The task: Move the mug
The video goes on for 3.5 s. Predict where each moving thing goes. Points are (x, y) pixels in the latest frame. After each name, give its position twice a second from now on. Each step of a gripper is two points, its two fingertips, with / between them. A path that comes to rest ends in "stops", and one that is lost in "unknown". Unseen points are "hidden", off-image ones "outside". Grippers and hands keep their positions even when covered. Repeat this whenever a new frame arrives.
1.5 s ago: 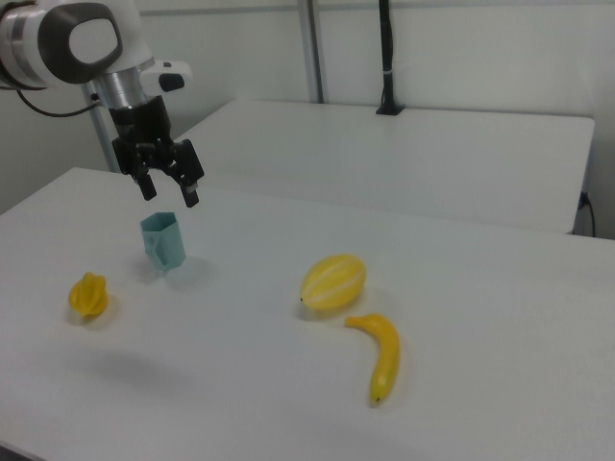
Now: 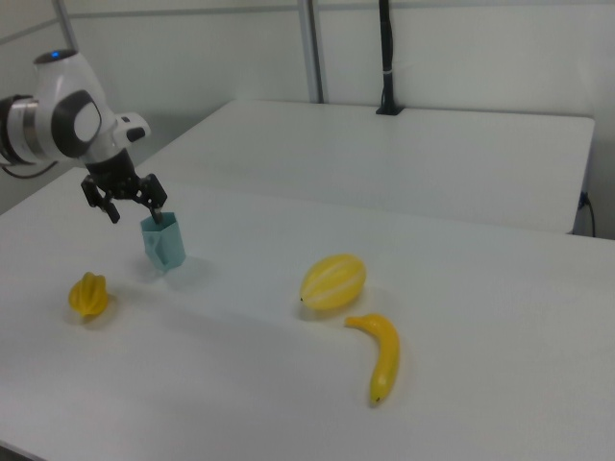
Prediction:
teal mug: (163, 241) (163, 241) (173, 235) (182, 228) (197, 276) (202, 298) (202, 300) (203, 303)
gripper: (158, 220)/(119, 220) (167, 251)/(135, 252) (160, 252)/(149, 253) (175, 238)/(165, 238) (195, 285)/(185, 284) (194, 316)/(182, 314) (199, 313)/(164, 307) (195, 227)/(160, 218)

